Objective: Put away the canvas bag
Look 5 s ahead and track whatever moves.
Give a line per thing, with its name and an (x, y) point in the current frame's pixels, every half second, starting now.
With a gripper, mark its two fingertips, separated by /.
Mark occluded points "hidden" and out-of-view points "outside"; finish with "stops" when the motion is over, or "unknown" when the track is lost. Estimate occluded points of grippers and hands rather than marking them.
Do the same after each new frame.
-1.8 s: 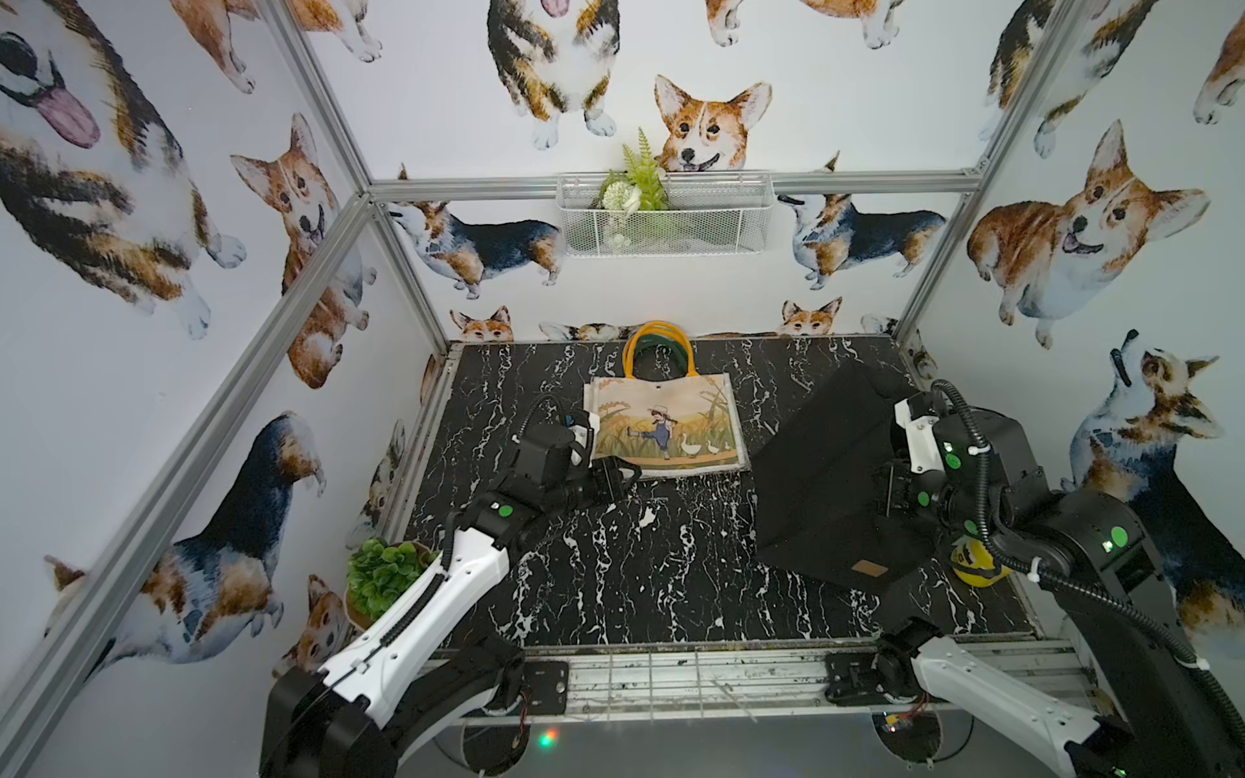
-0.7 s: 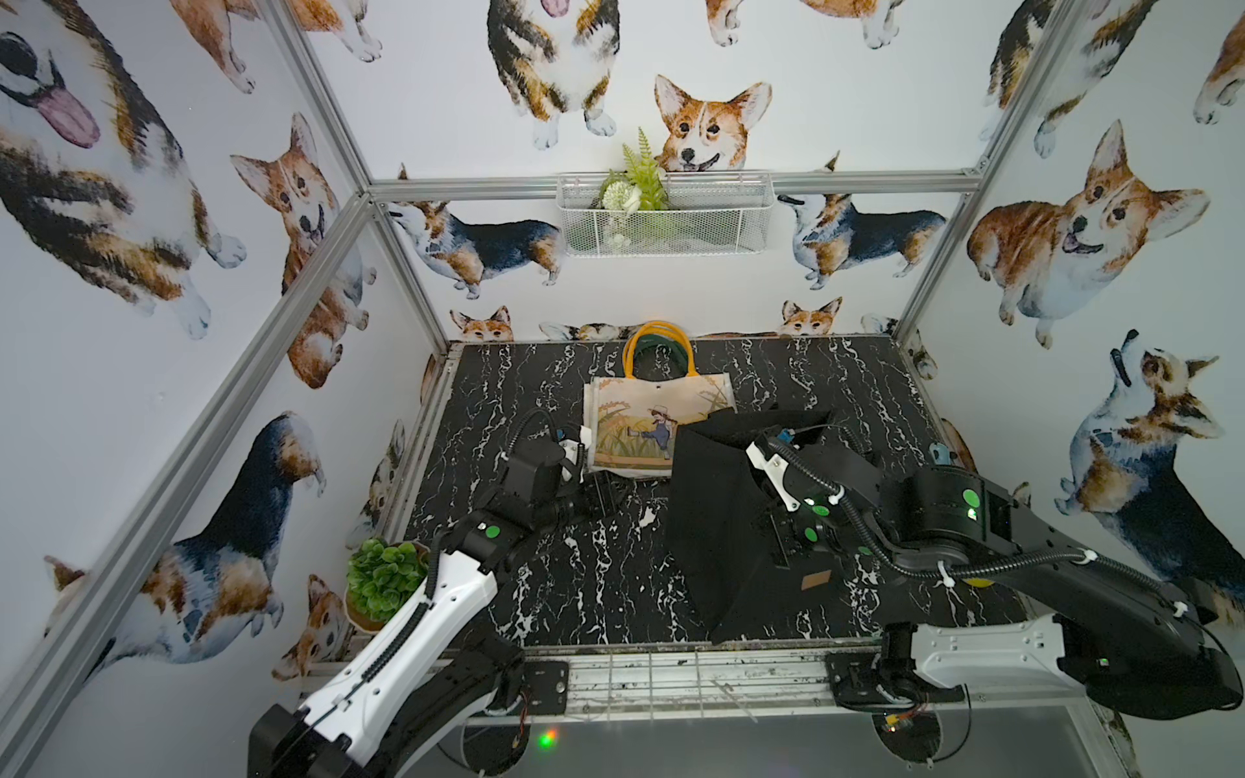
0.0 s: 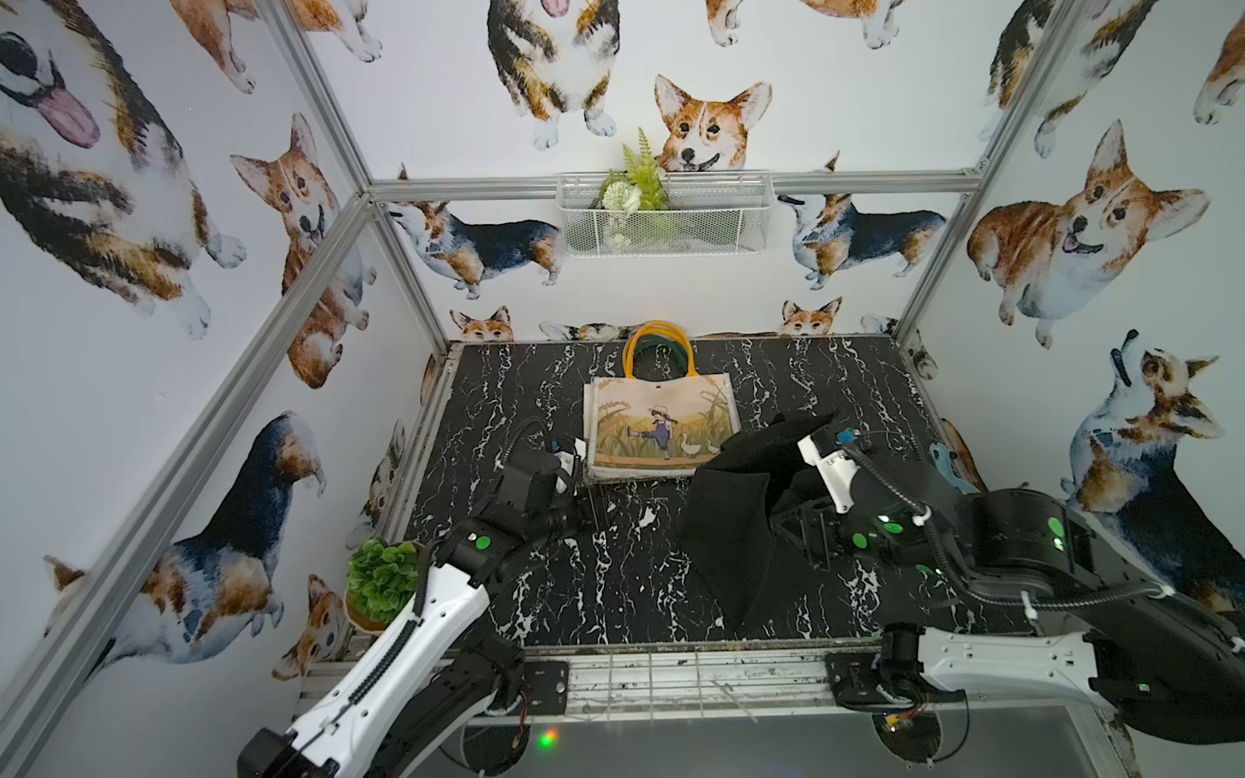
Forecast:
robot's left gripper: (606, 505)/(625, 501) (614, 499)/(634, 491) (630, 469)/(649, 458) (645, 451)/(663, 441) (710, 476)/(725, 471) (731, 503)/(748, 499) (659, 469)/(677, 463) (637, 500)/(655, 492) (669, 481)/(686, 473) (693, 487)/(710, 482) (677, 480)/(696, 476)
robot's right gripper: (771, 523)/(792, 515) (803, 545)/(819, 540) (769, 557)/(785, 550) (784, 558)/(798, 554) (738, 552)/(753, 547) (732, 521)/(749, 518) (777, 493)/(798, 479) (758, 548)/(757, 489) (726, 514)/(714, 462) (724, 514)/(710, 464) (725, 521)/(715, 490)

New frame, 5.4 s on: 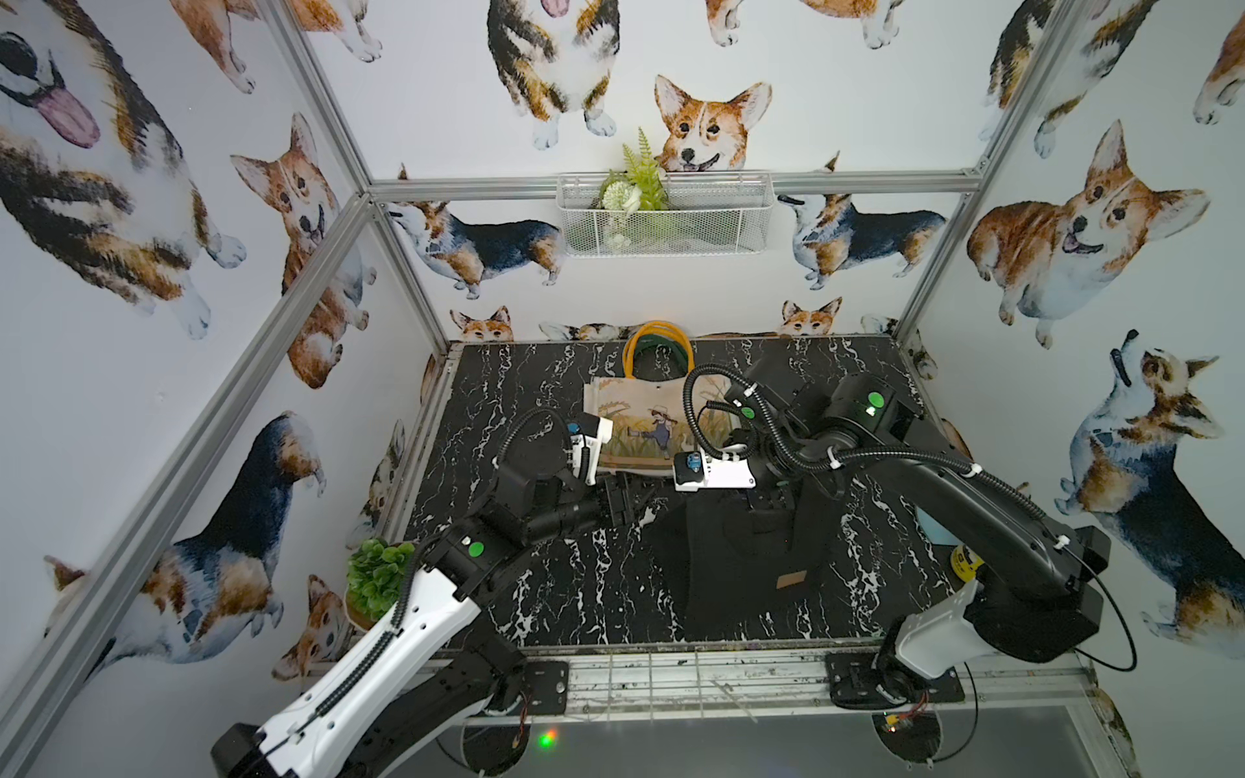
black canvas bag: (751, 545) (737, 644) (715, 654) (712, 616) (731, 596) (724, 611) (722, 608) (749, 560) (782, 541) (813, 523) (813, 523)
robot's left gripper: (641, 486)/(661, 485) (645, 472)/(659, 491) (679, 490)/(682, 518) (698, 513)/(703, 542) (696, 539)/(697, 541) (698, 552)/(698, 554) (699, 553)/(700, 555) (705, 542)/(705, 542) (702, 544)/(702, 545) (703, 544)/(704, 545) (696, 549)/(705, 564)
robot's right gripper: (720, 498)/(719, 493) (733, 544)/(732, 538) (717, 563)/(716, 559) (713, 516)/(713, 513) (738, 507)/(739, 504) (736, 553)/(734, 533) (715, 530)/(715, 529) (742, 485)/(743, 482) (769, 464)/(771, 461) (791, 438)/(793, 435) (794, 419)/(796, 417)

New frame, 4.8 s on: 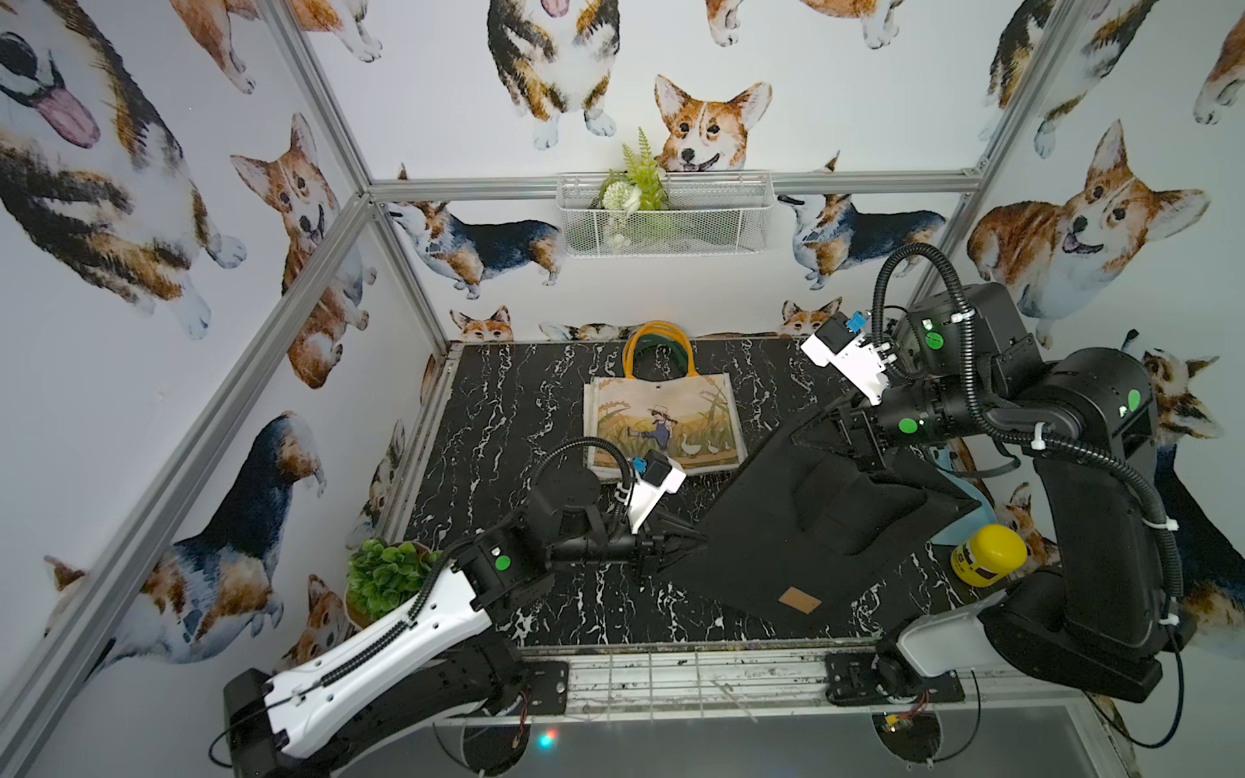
black canvas bag: (815, 519) (809, 529) (803, 539) (802, 565) (812, 588) (810, 557) (794, 566) (775, 582) (724, 588) (734, 600) (704, 564)
robot's left gripper: (703, 541)/(706, 547) (697, 552)/(699, 555) (691, 557)/(698, 568) (712, 557)/(714, 560) (694, 571)/(696, 573) (693, 540)/(695, 543) (671, 506)/(690, 536) (703, 515)/(718, 545) (731, 513)/(739, 541) (742, 533)/(742, 535) (680, 500)/(681, 501)
robot's right gripper: (794, 434)/(796, 432) (801, 410)/(803, 409) (800, 440)/(802, 438) (757, 492)/(758, 490) (822, 487)/(824, 484) (855, 464)/(857, 462) (806, 475)/(807, 472) (759, 517)/(759, 514) (721, 498)/(721, 495) (723, 499)/(724, 496) (749, 552)/(751, 515)

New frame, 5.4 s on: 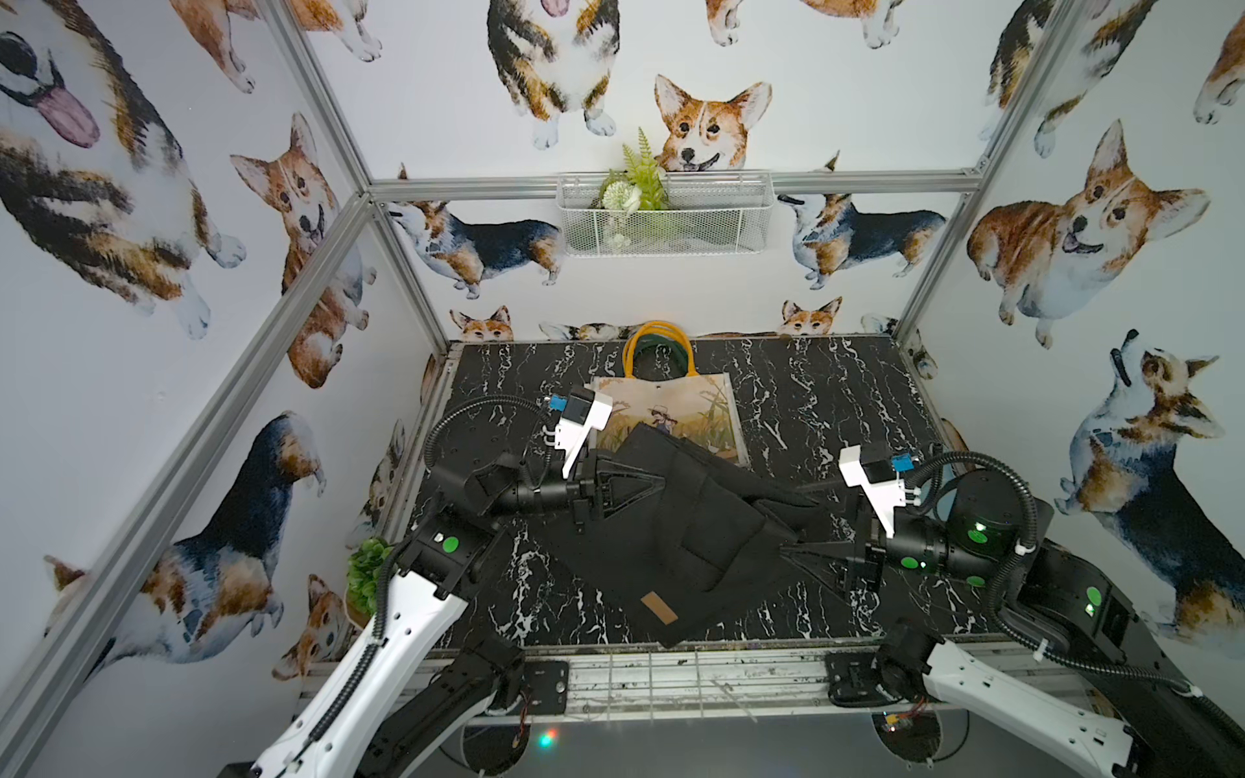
black canvas bag: (681, 533) (691, 525) (681, 535) (657, 531) (703, 497) (712, 499) (714, 502) (716, 500) (716, 496) (717, 488) (725, 487)
robot's left gripper: (664, 481)/(664, 483) (668, 473)/(668, 474) (668, 464)/(668, 465) (660, 454)/(661, 454) (658, 415)/(677, 415) (636, 469)/(657, 472) (730, 522)/(754, 547) (724, 530)/(748, 555) (749, 539)/(773, 563) (750, 537)/(774, 560) (732, 535)/(739, 541)
robot's right gripper: (782, 546)/(793, 493) (773, 544)/(781, 499) (777, 525)/(777, 522) (738, 505)/(740, 505) (761, 486)/(762, 488) (783, 504)/(784, 506) (774, 503)/(775, 505) (772, 493)/(782, 512) (770, 498)/(775, 506) (770, 502)/(771, 504) (782, 500)/(782, 503)

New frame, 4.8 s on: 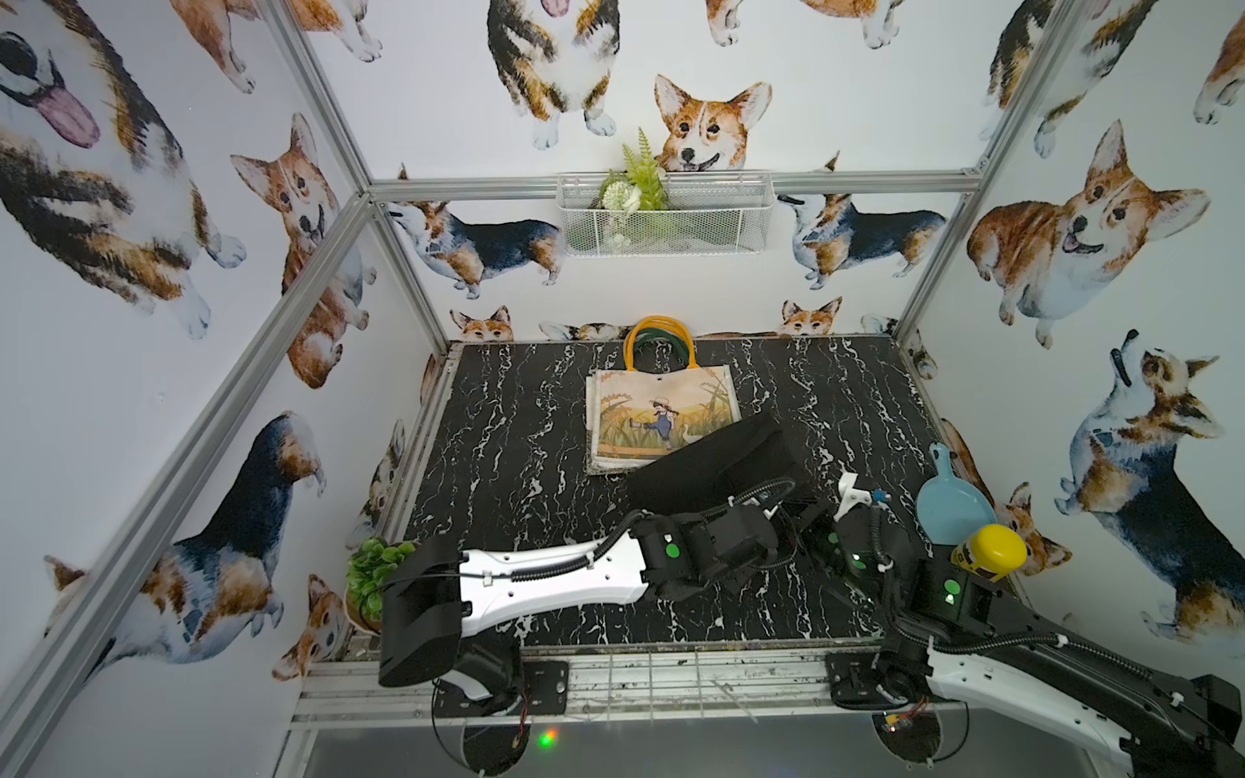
black canvas bag: (720, 488) (733, 484) (776, 477) (797, 477) (815, 486) (800, 497) (742, 526) (687, 556) (711, 535) (728, 544) (740, 546)
robot's left gripper: (729, 527)/(754, 551) (737, 538)/(739, 540) (724, 541)/(727, 544) (703, 552)/(706, 554) (688, 558)/(688, 558) (668, 521)/(688, 537) (637, 506)/(658, 520) (636, 524)/(656, 537) (645, 525)/(665, 538) (652, 532)/(671, 544) (652, 518)/(672, 529)
robot's right gripper: (772, 502)/(773, 504) (788, 502)/(788, 504) (810, 498)/(810, 500) (831, 497)/(831, 499) (851, 501)/(851, 504) (855, 513)/(855, 515) (748, 533)/(749, 535) (754, 543)/(755, 545) (761, 540)/(763, 542) (771, 565)/(772, 567) (802, 534)/(822, 558)

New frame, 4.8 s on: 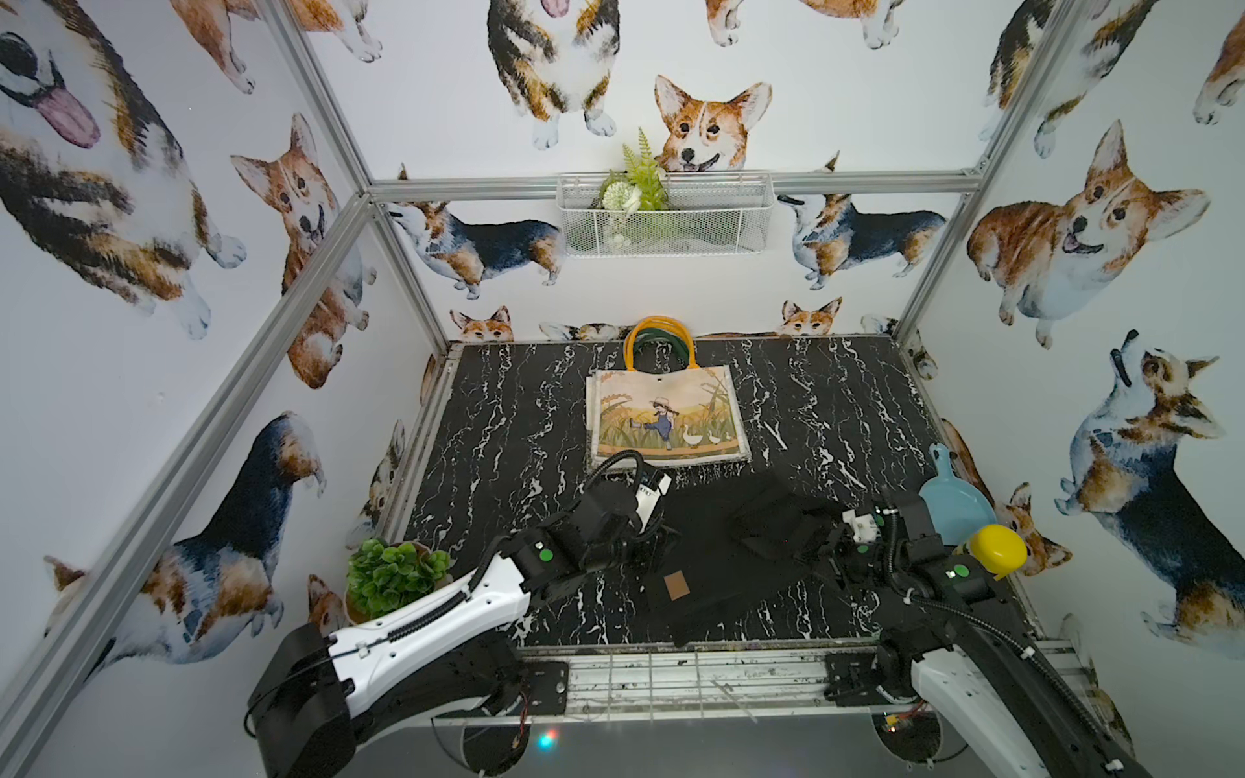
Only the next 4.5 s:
black canvas bag: (737, 548) (743, 543) (743, 543) (743, 543) (743, 546) (743, 556) (758, 558) (774, 559) (788, 560) (788, 560)
robot's left gripper: (658, 527)/(678, 539) (649, 522)/(669, 532) (652, 483)/(673, 488) (642, 492)/(662, 496) (640, 505)/(659, 508) (641, 532)/(660, 536) (664, 565)/(684, 571) (685, 569)/(705, 577) (687, 568)/(706, 575) (701, 547)/(720, 559)
robot's right gripper: (794, 555)/(795, 558) (817, 534)/(848, 562) (798, 583)/(819, 610) (784, 596)/(809, 621) (766, 592)/(795, 612) (759, 584)/(785, 604) (775, 580)/(800, 602) (814, 552)/(841, 575) (824, 580)/(845, 597) (815, 562)/(816, 562)

